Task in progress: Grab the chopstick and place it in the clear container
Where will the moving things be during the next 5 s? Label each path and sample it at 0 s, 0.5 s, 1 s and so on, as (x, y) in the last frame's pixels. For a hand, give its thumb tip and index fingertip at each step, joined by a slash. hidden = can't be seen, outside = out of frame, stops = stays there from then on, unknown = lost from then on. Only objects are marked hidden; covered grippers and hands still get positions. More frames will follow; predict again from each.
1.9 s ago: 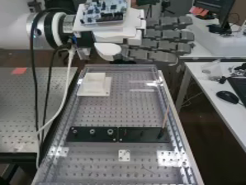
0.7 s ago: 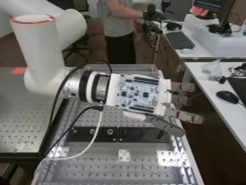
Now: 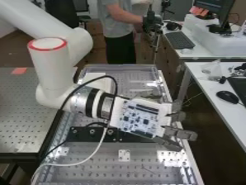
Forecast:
five-fingered robot hand: (162, 96)/(181, 101) (161, 96)/(181, 103) (162, 97)/(180, 102) (163, 98)/(180, 102) (165, 102)/(177, 104) (165, 107)/(178, 109) (166, 108)/(177, 108) (165, 110)/(173, 111) (164, 112)/(171, 112) (164, 113)/(169, 112) (164, 114)/(168, 113)
human hand in black glove on the left: (156, 22)/(161, 25) (156, 24)/(162, 26) (156, 25)/(162, 27) (157, 25)/(162, 27) (157, 27)/(163, 28) (158, 27)/(163, 28) (158, 28)/(163, 29) (158, 30)/(162, 31) stops
bare human hand on the right: (140, 31)/(142, 33) (140, 30)/(142, 32) (137, 31)/(138, 34) (135, 32)/(134, 36) (135, 32)/(135, 35) (140, 31)/(143, 32) stops

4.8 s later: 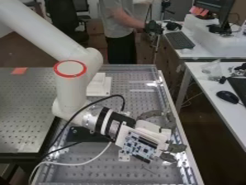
wooden chopstick: (165, 118) (165, 118) (166, 119) (166, 119) (168, 114) (172, 100) (159, 70) (141, 41) (131, 39) (130, 44) hidden
five-fingered robot hand: (164, 113)/(168, 112) (164, 115)/(169, 114) (165, 115)/(169, 114) (166, 115)/(170, 114) (167, 110)/(172, 109) (171, 99)/(175, 97) (156, 67)/(161, 65) (138, 34)/(142, 28) (128, 35)/(133, 32) (128, 47)/(133, 46) (130, 61)/(136, 61)
human hand in black glove on the left: (159, 30)/(163, 31) (159, 30)/(163, 31) (160, 30)/(163, 31) (160, 29)/(164, 30) (160, 25)/(164, 26) (161, 15)/(165, 16) outside outside outside outside (146, 9)/(150, 10)
bare human hand on the right: (140, 31)/(143, 32) (139, 31)/(142, 33) (138, 32)/(139, 34) (137, 32)/(137, 35) (137, 33)/(136, 37) (138, 35)/(137, 39) outside outside outside outside (140, 33)/(139, 37)

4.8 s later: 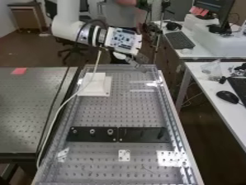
wooden chopstick: hidden hidden (136, 78) (138, 80) (139, 82) stops
five-fingered robot hand: (130, 58)/(135, 57) (131, 67)/(137, 66) (133, 76)/(138, 76) (134, 78)/(139, 78) (135, 80)/(140, 80) (134, 78)/(144, 77) (134, 79)/(145, 77) (135, 77)/(147, 75) (136, 74)/(149, 72) (143, 55)/(159, 50) (146, 33)/(166, 28)
human hand in black glove on the left: (146, 8)/(150, 9) (147, 11)/(150, 12) (147, 14)/(150, 15) (147, 15)/(150, 16) (147, 16)/(150, 17) (148, 15)/(151, 16) (148, 15)/(152, 16) (149, 13)/(154, 14) (150, 10)/(155, 11) (152, 6)/(158, 8) outside
bare human hand on the right: (140, 32)/(140, 36) (140, 34)/(139, 39) (140, 37)/(139, 41) (140, 37)/(139, 42) (140, 37)/(139, 42) (140, 37)/(139, 42) (140, 37)/(139, 42) (140, 38)/(139, 43) (141, 38)/(139, 43) (141, 31)/(142, 36) outside

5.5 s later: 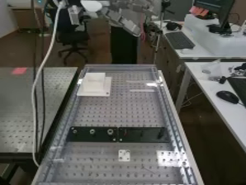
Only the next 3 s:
five-fingered robot hand: (129, 8)/(155, 5) (119, 4)/(142, 6) (121, 3)/(145, 4) (123, 3)/(148, 4) (125, 4)/(149, 5) (127, 3)/(151, 3) (127, 2)/(151, 1)
bare human hand on the right: (144, 37)/(143, 42) (148, 40)/(151, 43) (170, 38)/(178, 37) (172, 40)/(181, 41) (172, 40)/(181, 41) (171, 41)/(181, 39) (159, 41)/(165, 41)

